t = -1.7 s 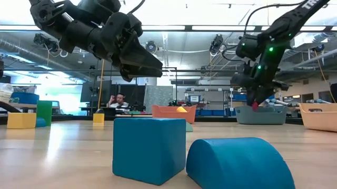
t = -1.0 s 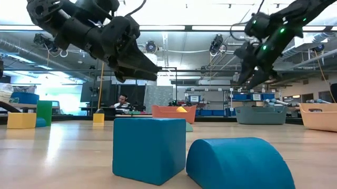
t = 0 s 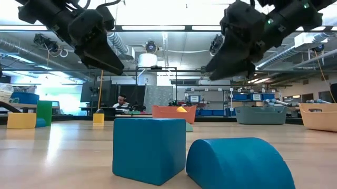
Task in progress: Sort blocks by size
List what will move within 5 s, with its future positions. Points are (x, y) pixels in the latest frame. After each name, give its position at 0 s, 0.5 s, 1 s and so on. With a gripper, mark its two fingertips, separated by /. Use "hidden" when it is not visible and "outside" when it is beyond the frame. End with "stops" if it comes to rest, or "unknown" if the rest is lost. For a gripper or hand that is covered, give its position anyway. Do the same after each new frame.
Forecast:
green rectangular block: (44, 113) (44, 113) (44, 113) (44, 113) (44, 113) (44, 113) (44, 113) (45, 113) (54, 109) (126, 83) (169, 90)
robot's left gripper: (122, 74)/(123, 69) (122, 79)/(126, 71) (118, 79)/(130, 68) (63, 81)/(75, 84) (44, 92)/(58, 99) (41, 108)/(56, 112) (39, 114)/(52, 117) (40, 115)/(48, 116) (49, 111)/(55, 112) (133, 74)/(138, 70) (175, 91)/(181, 89)
robot's right gripper: (206, 71)/(210, 79) (210, 90)/(213, 97) (210, 85)/(212, 93) stops

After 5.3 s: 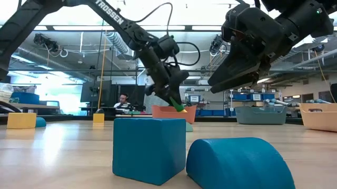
blue cube: (150, 150) (150, 150) (150, 150) (150, 150) (150, 150) (150, 150) (150, 150) (150, 150) (155, 151) (161, 150) (178, 101)
blue half-cylinder block: (240, 166) (240, 166) (240, 166) (240, 166) (240, 166) (240, 166) (240, 166) (240, 166) (245, 166) (267, 167) (279, 168)
robot's left gripper: (175, 105)/(181, 103) (173, 106)/(179, 105) (177, 93)/(182, 92) (148, 70)/(152, 66) (111, 65)/(110, 58) (122, 67)/(123, 61) (123, 69)/(123, 66) (120, 63)/(113, 55) stops
robot's right gripper: (209, 85)/(211, 92) (210, 85)/(212, 92) (214, 91)/(215, 96) (216, 93)/(217, 99) (217, 88)/(219, 95) (209, 63)/(208, 71) (190, 22)/(186, 36) (173, 70)/(151, 72) (184, 120)/(136, 117) (181, 135)/(141, 131) (173, 133)/(151, 132)

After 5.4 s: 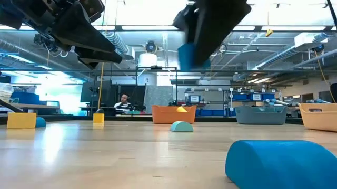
blue cube: (194, 57) (268, 69) (287, 82) (302, 95) (317, 108) stops
robot's left gripper: (121, 60)/(115, 50) (121, 59)/(115, 50) (122, 58)/(116, 49) (122, 58)/(116, 49) (122, 58)/(116, 49) (123, 55)/(118, 45) (126, 56)/(122, 45) (121, 71)/(119, 56) (43, 106)/(51, 107) (17, 122)/(31, 125) (11, 124)/(24, 126)
robot's right gripper: (199, 64)/(190, 68) (268, 75)/(265, 77) (316, 104)/(321, 104) (321, 109)/(326, 108) (305, 89)/(310, 91) (259, 59)/(264, 65) (238, 68)/(242, 74) (225, 92)/(228, 95) (223, 88)/(226, 92) stops

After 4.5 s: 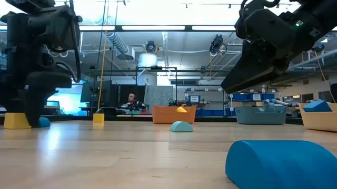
yellow cube: (18, 121) (23, 121) (39, 120) (94, 91) (118, 73) (129, 61) (132, 56) (133, 56) (137, 58) (188, 63) (240, 68)
robot's left gripper: (18, 123)/(32, 125) (11, 124)/(24, 126) (33, 125)/(40, 124) (103, 93)/(108, 84) (123, 80)/(128, 70) (131, 68)/(135, 56) (134, 63)/(138, 50) (136, 62)/(139, 49) (136, 67)/(141, 49) (138, 69)/(141, 53) (140, 67)/(142, 60)
robot's right gripper: (223, 88)/(226, 92) (222, 88)/(226, 92) (223, 88)/(227, 93) (202, 82)/(207, 86) (166, 72)/(173, 71) (132, 60)/(148, 56) (125, 58)/(139, 55) (128, 59)/(135, 56) (132, 61)/(140, 58) (169, 82)/(176, 74) (234, 73)/(238, 73)

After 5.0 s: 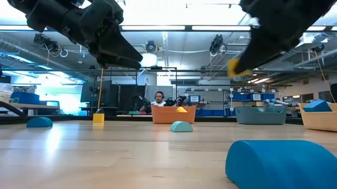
mint green half-cylinder block: (181, 127) (181, 127) (181, 127) (181, 127) (181, 127) (181, 127) (181, 127) (181, 127) (194, 113) (226, 81) hidden
robot's right gripper: (234, 73)/(238, 73) (327, 76)/(331, 74) outside outside (266, 67)/(271, 70) (212, 95)/(211, 96) (181, 118)/(180, 117) (181, 132)/(178, 129) (187, 124)/(186, 124) (219, 72)/(220, 75) (250, 99)/(257, 100)

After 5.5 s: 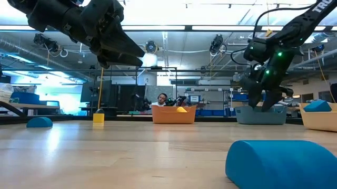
yellow cube: (98, 118) (98, 118) (98, 118) (98, 118) (98, 118) (98, 118) (98, 118) (100, 118) (104, 118) (121, 97) (147, 73)
robot's left gripper: (142, 64)/(144, 55) (142, 65)/(144, 56) (142, 65)/(144, 56) (143, 79)/(149, 71) (131, 87)/(143, 82) (96, 100)/(111, 100) (97, 113)/(111, 113) (96, 122)/(109, 123) (102, 124)/(109, 124) (120, 103)/(127, 101) (154, 75)/(160, 68)
robot's right gripper: (250, 111)/(263, 112) (244, 96)/(253, 100) (238, 82)/(246, 87) (243, 68)/(248, 74) (250, 56)/(254, 63) (249, 68)/(254, 73) (249, 68)/(253, 73) (249, 68)/(253, 73) (250, 68)/(254, 73) (265, 59)/(267, 64) (257, 60)/(259, 64)

